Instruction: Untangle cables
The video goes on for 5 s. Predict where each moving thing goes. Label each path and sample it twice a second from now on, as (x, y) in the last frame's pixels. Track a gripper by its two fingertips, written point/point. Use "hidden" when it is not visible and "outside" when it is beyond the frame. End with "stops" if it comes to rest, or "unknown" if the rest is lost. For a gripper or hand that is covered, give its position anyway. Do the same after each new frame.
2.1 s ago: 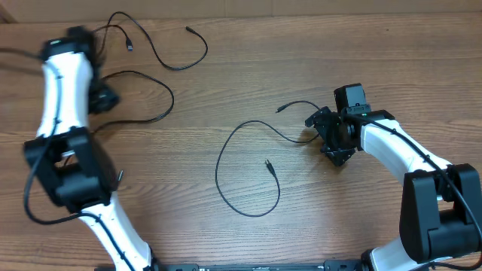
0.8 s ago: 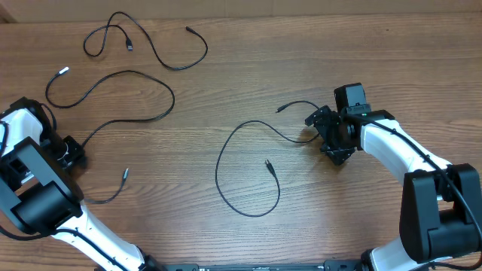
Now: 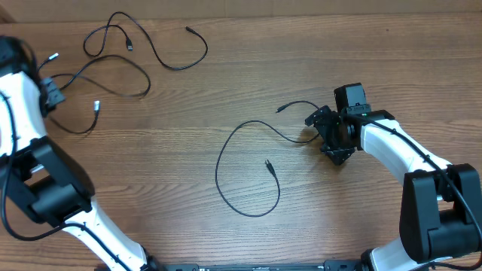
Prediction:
robot's left gripper: (45, 107)/(47, 106) (49, 101)/(60, 97) (53, 140)/(76, 130) (70, 164)/(92, 152) (71, 150)/(84, 142) (76, 133)/(79, 131) (82, 125)/(86, 123) (103, 67)/(124, 45) (203, 94)/(239, 93) (230, 112)/(267, 120) (235, 115)/(260, 136)
robot's right gripper: (309, 125)/(328, 152) (309, 125)/(328, 151) (309, 125)/(328, 151) (309, 124)/(328, 152) (309, 125)/(328, 152) (309, 125)/(328, 152) (309, 125)/(328, 152) (305, 127)/(325, 153) (319, 144)/(343, 169) (357, 140)/(381, 169) (358, 141)/(383, 170)

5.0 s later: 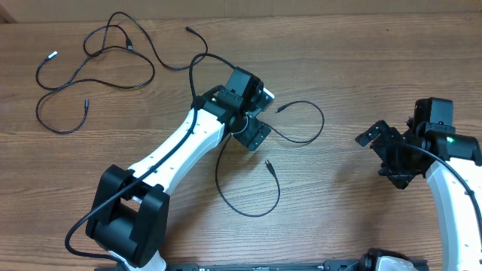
thin black USB cable: (264, 154) (264, 154) (264, 154) (262, 151) (257, 144) (249, 137) (232, 133) (214, 130) (194, 131) (173, 133) (182, 135)
robot's left gripper: (235, 115)/(260, 136) (245, 112)/(266, 129) (239, 113)/(255, 125) (247, 121)/(247, 121) (244, 109)/(244, 109) (232, 94)/(232, 94) (203, 100)/(203, 100) (210, 110)/(210, 110) (199, 107)/(199, 107) (145, 106)/(145, 106) (134, 109)/(134, 108)

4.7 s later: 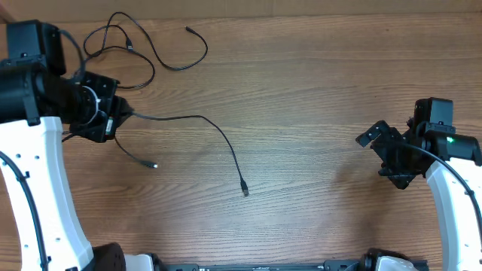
thin black USB cable: (169, 135) (190, 134) (210, 133) (225, 136) (237, 142) (233, 138) (230, 137) (237, 144) (244, 149) (248, 152) (249, 152)
robot's left gripper: (131, 112)/(131, 112) (152, 103)/(152, 102) (179, 101)/(179, 101) (206, 109)/(206, 109) (228, 113)/(228, 113) (214, 107)/(214, 107) (207, 112)/(207, 112) (219, 117)/(219, 117) (240, 125)/(240, 125) (247, 128)/(248, 128) (249, 128)/(249, 128)

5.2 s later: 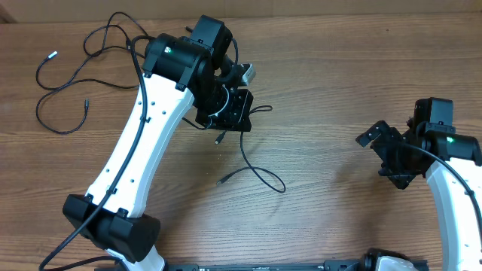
thin black USB cable: (249, 152) (248, 150) (247, 148) (245, 145) (240, 144) (225, 139) (206, 135) (190, 136) (171, 147) (129, 160) (111, 164)
robot's left gripper: (249, 128)/(249, 128) (249, 127)/(250, 127) (244, 124)/(245, 124) (226, 120)/(227, 120) (211, 142)/(211, 142) (173, 138)/(173, 138) (149, 136)/(149, 136) (124, 141)/(125, 141) (108, 166)/(108, 166) (50, 187)/(50, 187) (26, 183)/(26, 183)

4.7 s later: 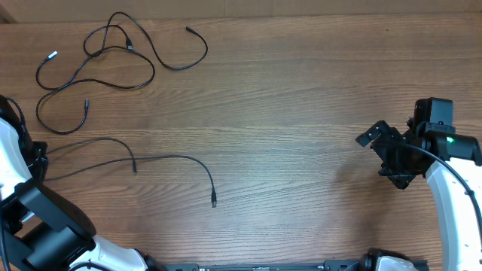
thin black USB cable: (117, 163) (106, 165) (102, 172) (102, 172) (102, 172) (102, 172) (102, 171) (100, 171) (99, 169) (97, 164) (97, 162)
robot's left gripper: (38, 186)/(38, 186) (17, 184)/(18, 182) (18, 185)/(22, 174) (79, 156)/(94, 135) (157, 167)/(184, 144) (183, 171)/(197, 156) (183, 169)/(186, 165) (181, 158)/(182, 157) (166, 155)/(166, 155) (164, 138)/(164, 138) (157, 136)/(159, 121)

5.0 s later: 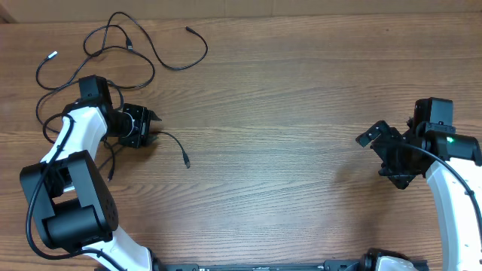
thin black USB cable: (97, 162) (97, 162) (97, 162) (97, 162) (97, 162) (97, 161) (92, 164) (88, 167) stops
robot's left gripper: (157, 136)/(159, 121) (148, 137)/(159, 114) (160, 148)/(182, 126) (174, 159)/(190, 145) (174, 153)/(184, 144) (178, 144)/(178, 143) (167, 139)/(167, 139) (149, 142)/(156, 133) (117, 149)/(141, 123) (82, 178)/(100, 148) (78, 189)/(92, 157)

